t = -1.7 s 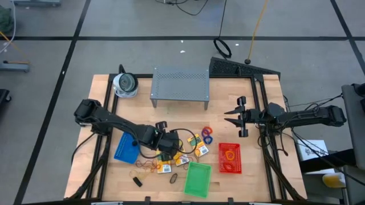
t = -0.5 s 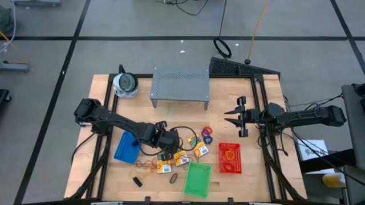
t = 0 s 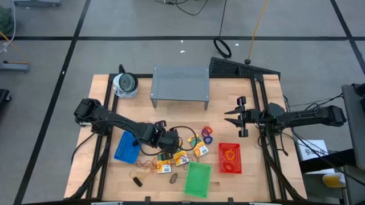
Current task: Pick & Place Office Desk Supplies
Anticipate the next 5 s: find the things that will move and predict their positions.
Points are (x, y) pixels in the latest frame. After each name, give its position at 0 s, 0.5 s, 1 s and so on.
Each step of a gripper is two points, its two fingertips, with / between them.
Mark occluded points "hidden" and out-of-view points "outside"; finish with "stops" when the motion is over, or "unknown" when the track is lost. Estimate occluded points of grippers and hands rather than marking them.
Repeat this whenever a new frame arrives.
green plastic basket: (198, 180) (198, 180) (198, 180) (198, 180) (198, 180) (198, 180) (198, 179) (197, 177) (199, 188) (198, 186) (198, 180)
robot's left gripper: (171, 140)/(171, 140) (179, 137)/(179, 137) (191, 150)/(191, 150) (190, 164)/(190, 164) (192, 172)/(192, 172) (198, 172)/(198, 172) (199, 173)/(199, 173) (196, 162)/(196, 162) (197, 170)/(197, 170) (199, 170)/(199, 170) (199, 166)/(199, 166)

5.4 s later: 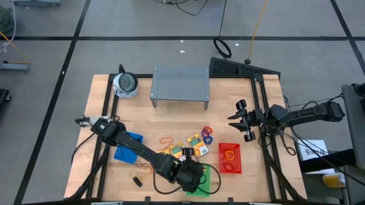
robot's left gripper: (199, 167)/(199, 167) (200, 166)/(200, 171) (200, 166)/(200, 173) (203, 158)/(203, 164) (205, 144)/(205, 151) (189, 132)/(188, 139) (161, 119)/(160, 125) (153, 118)/(152, 124) stops
robot's right gripper: (229, 123)/(228, 118) (229, 123)/(228, 118) (229, 123)/(228, 118) (229, 122)/(229, 118) (231, 121)/(230, 117) (228, 120)/(227, 116) (205, 119)/(205, 115) (200, 131)/(199, 127) (206, 142)/(205, 138) (205, 138)/(205, 134) (203, 137)/(203, 134)

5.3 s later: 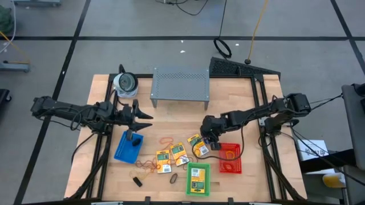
purple hair tie: hidden (207, 138) (207, 138) (207, 137) (207, 133) (208, 130) (208, 130) (205, 131) (213, 137) (220, 144) (224, 148)
blue hair tie: (208, 140) (208, 140) (208, 140) (207, 138) (206, 136) (205, 136) (205, 136) (205, 132) stops
robot's left gripper: (153, 118)/(153, 124) (157, 121)/(156, 127) (158, 121)/(157, 127) (158, 121)/(157, 128) (158, 122)/(157, 128) (158, 121)/(157, 127) (158, 122)/(157, 128) stops
robot's right gripper: (204, 140)/(204, 136) (204, 138)/(203, 135) (208, 137)/(207, 134) (207, 136)/(206, 135) (205, 134)/(205, 133) (205, 134)/(205, 133) (205, 134)/(205, 133) (205, 135)/(205, 134) (208, 145)/(208, 145) (221, 151)/(221, 151) (228, 150)/(228, 150)

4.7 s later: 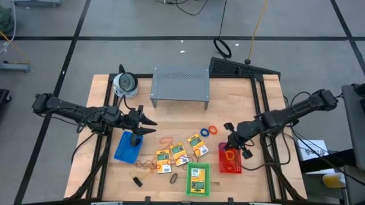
robot's right gripper: (225, 150)/(224, 150) (228, 151)/(228, 150) (229, 158)/(226, 153) (222, 155)/(219, 150) (223, 146)/(220, 140) (209, 137)/(209, 132) (212, 136)/(213, 132) (212, 130)/(213, 126) (213, 129)/(214, 124) (213, 130)/(215, 126) (214, 130)/(215, 128)

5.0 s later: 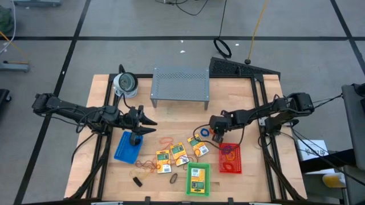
red-orange hair tie: (213, 130) (213, 130) (219, 139) (226, 150) (229, 156) stops
robot's right gripper: (214, 130)/(215, 128) (213, 129)/(213, 129) (222, 140)/(222, 140) (230, 150)/(230, 149) (229, 154)/(229, 151) (223, 156)/(221, 152) (212, 153)/(211, 149) (201, 144)/(201, 141) (205, 141)/(204, 136) (205, 135)/(204, 131) (204, 137)/(203, 132)

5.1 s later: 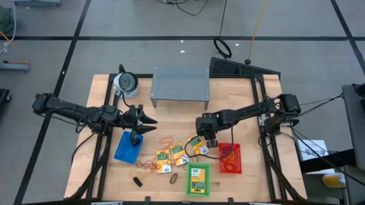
blue hair tie: hidden hidden hidden hidden (208, 137) (222, 144) (228, 151) (229, 159) (229, 162) stops
robot's right gripper: (204, 136)/(203, 132) (206, 137)/(205, 133) (205, 138)/(205, 135) (205, 138)/(205, 138) (207, 136)/(207, 136) (227, 146)/(226, 146) (232, 155)/(232, 155) (232, 158)/(231, 155) (222, 159)/(220, 155) (210, 137)/(209, 132) (204, 119)/(205, 115)

